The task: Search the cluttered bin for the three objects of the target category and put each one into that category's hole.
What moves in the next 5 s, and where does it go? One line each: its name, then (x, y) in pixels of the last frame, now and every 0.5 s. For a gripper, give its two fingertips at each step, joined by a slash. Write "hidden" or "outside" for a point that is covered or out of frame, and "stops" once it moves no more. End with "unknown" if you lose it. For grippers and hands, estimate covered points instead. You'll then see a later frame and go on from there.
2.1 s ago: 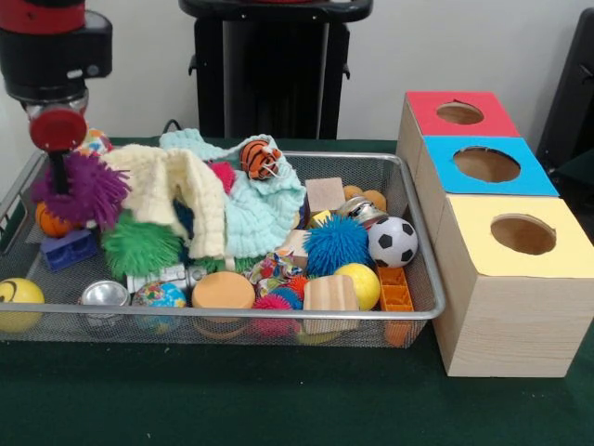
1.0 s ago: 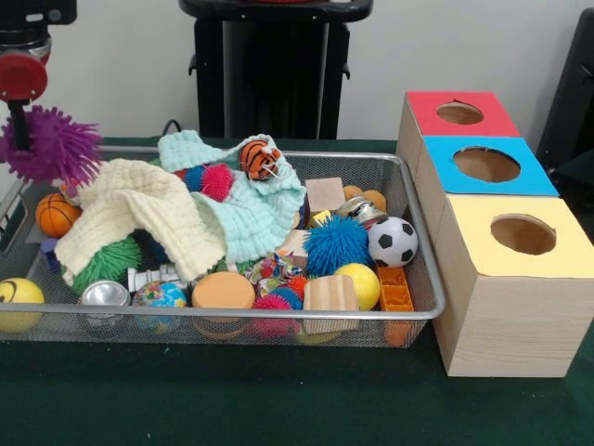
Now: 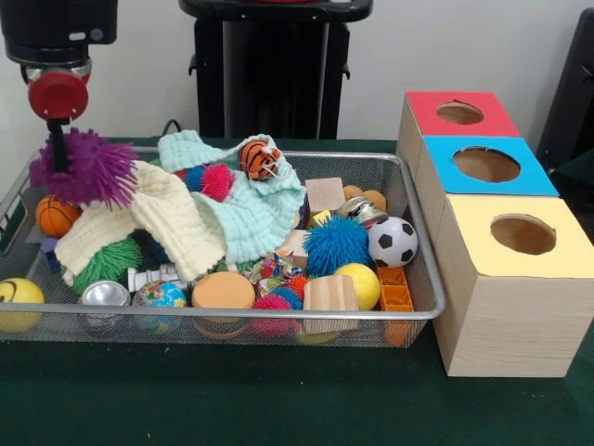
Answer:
purple spiky toy: (84, 168) (114, 197) (133, 241) stops
cream cloth: (142, 216) (143, 220) (143, 222) (143, 222) (143, 222) (143, 222) (143, 222) (143, 222) (142, 224) (141, 227) (140, 230)
gripper: (56, 167)/(56, 167) (87, 195)/(87, 195) (107, 221)/(102, 212) (100, 225)/(93, 209) (54, 163)/(49, 148) (10, 139)/(9, 124) (58, 147)/(55, 132) (112, 158)/(104, 143) (104, 193)/(98, 179) (99, 218)/(95, 204) (96, 218)/(93, 208)

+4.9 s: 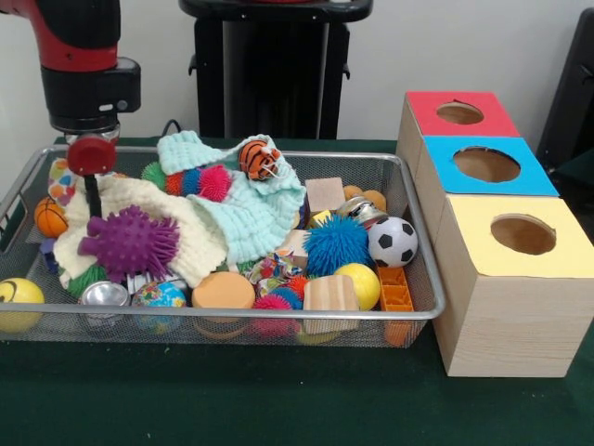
cream cloth: (140, 230) (142, 229) (143, 222) (138, 212) (134, 213) (134, 230) stops
polka-dot fabric pouch: (76, 189) (78, 195) (87, 183) (80, 183) (65, 205) stops
gripper: (96, 221)/(92, 206) (101, 214)/(101, 214) (117, 193)/(117, 193) (117, 147)/(117, 147) (97, 112)/(97, 112) (94, 46)/(94, 46) outside (3, 30)/(3, 30) outside (46, 109)/(40, 94) (81, 119)/(71, 105)

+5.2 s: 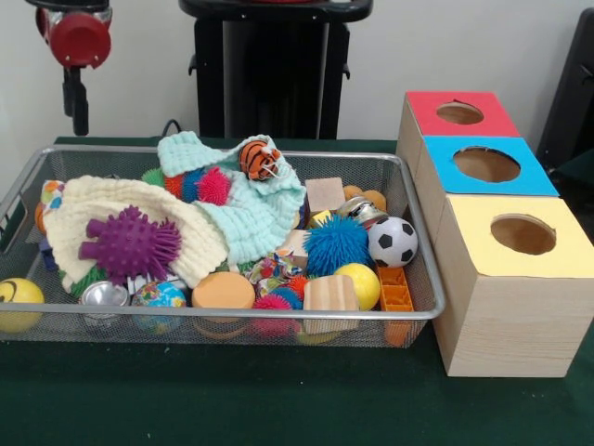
purple spiky toy: (131, 244) (131, 244) (131, 244) (131, 244) (128, 245) (127, 247) (124, 251) (116, 251) (124, 249) (129, 249) (130, 249)
cream cloth: (134, 230) (134, 230) (134, 230) (133, 229) (128, 229) (121, 230) (109, 223) (73, 190) (43, 172) (35, 136) (40, 91)
polka-dot fabric pouch: (67, 206) (67, 206) (67, 206) (71, 204) (73, 200) (60, 199) (51, 178) (21, 125) hidden hidden hidden
multicolored caterpillar toy: (187, 184) (187, 184) (187, 184) (186, 184) (181, 189) (175, 191) (154, 176) (112, 140) (70, 114) (71, 76) (92, 34)
mint green cloth: (240, 192) (240, 192) (240, 192) (240, 192) (240, 194) (238, 196) (230, 196) (211, 191) (203, 194) stops
tiger-striped toy helmet: (260, 160) (260, 160) (260, 160) (260, 160) (257, 160) (254, 161) (251, 162) (246, 165) stops
blue plastic block: (67, 252) (67, 252) (67, 252) (67, 252) (61, 252) (53, 254) stops
green spiky ball: (98, 266) (98, 266) (98, 266) (98, 266) (97, 266) (95, 267) (92, 267) (84, 265) (85, 263) (88, 261) (89, 260)
gripper: (75, 135)/(66, 121) (86, 177)/(77, 163) (131, 190)/(121, 175) (157, 203)/(147, 188) (156, 223)/(147, 208) (136, 232)/(136, 232) (109, 199)/(109, 199) (62, 146)/(62, 146) (10, 112)/(10, 112) (6, 66)/(6, 66) (40, 8)/(40, 8)

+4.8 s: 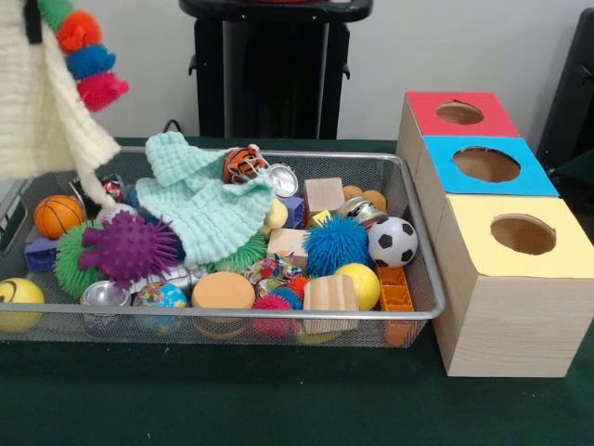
cream cloth: (35, 106) (46, 70) (51, 70) (107, 85) (162, 117) (235, 142) (305, 168) (333, 199) (329, 236) (315, 266) (311, 269)
polka-dot fabric pouch: hidden hidden hidden (37, 2) (88, 18) (173, 45) (257, 77) (291, 114) (286, 167) (271, 209) (265, 215)
multicolored caterpillar toy: (83, 48) (105, 13) (111, 12) (174, 19) (230, 53) (306, 94) (377, 132) (405, 168) (406, 219) (400, 273) (396, 293)
gripper: (27, 37)/(27, 37) outside outside outside (159, 34)/(159, 34) (243, 72)/(243, 72) (326, 107)/(326, 107) (362, 150)/(362, 150) (367, 175)/(354, 158) (362, 177)/(348, 158) (257, 146)/(255, 127)

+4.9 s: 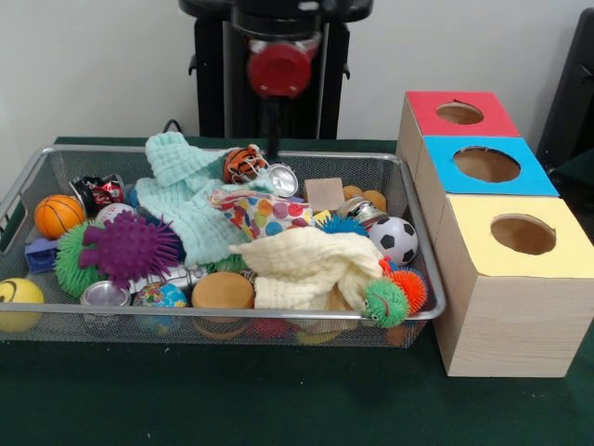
crushed black and red can: (98, 194) (98, 194) (98, 194) (98, 194) (98, 194) (98, 194) (98, 193) (93, 189) (84, 189) (79, 196) (82, 211)
small orange basketball: (58, 217) (58, 217) (58, 217) (58, 217) (58, 217) (58, 217) (58, 217) (57, 218) (56, 220) (51, 225) (43, 234)
blue plastic block: (49, 255) (49, 255) (49, 255) (49, 255) (49, 255) (49, 255) (49, 255) (49, 256) (49, 258) (48, 265) (47, 276)
gripper: (275, 151)/(271, 133) (140, 108)/(148, 92) (98, 120)/(107, 106) (122, 159)/(125, 143) (120, 177)/(122, 160) (102, 184)/(103, 167) (99, 196)/(99, 178) (93, 200)/(91, 183) (88, 203)/(85, 185) (83, 208)/(78, 191) (95, 235)/(88, 222)

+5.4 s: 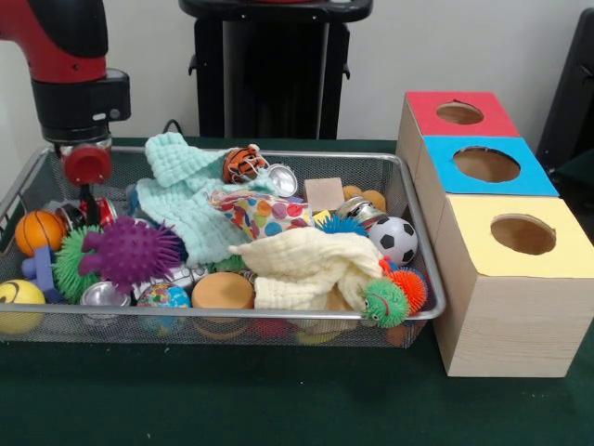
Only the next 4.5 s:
polka-dot fabric pouch: (265, 215) (265, 215) (265, 215) (265, 215) (265, 215) (265, 215) (265, 215) (264, 215) (261, 216) (252, 223)
crushed black and red can: (86, 216) (81, 209) (78, 208) (64, 212) (57, 213) stops
small orange basketball: (40, 233) (36, 229) (57, 221) (87, 199) (88, 192) stops
gripper: (88, 229)/(82, 216) (82, 216)/(76, 204) (73, 205)/(68, 193) (73, 165)/(67, 153) (82, 148)/(75, 137) (128, 159)/(120, 146) (192, 187)/(182, 174) (199, 221)/(191, 207) (205, 227)/(197, 211) (201, 222)/(197, 214)

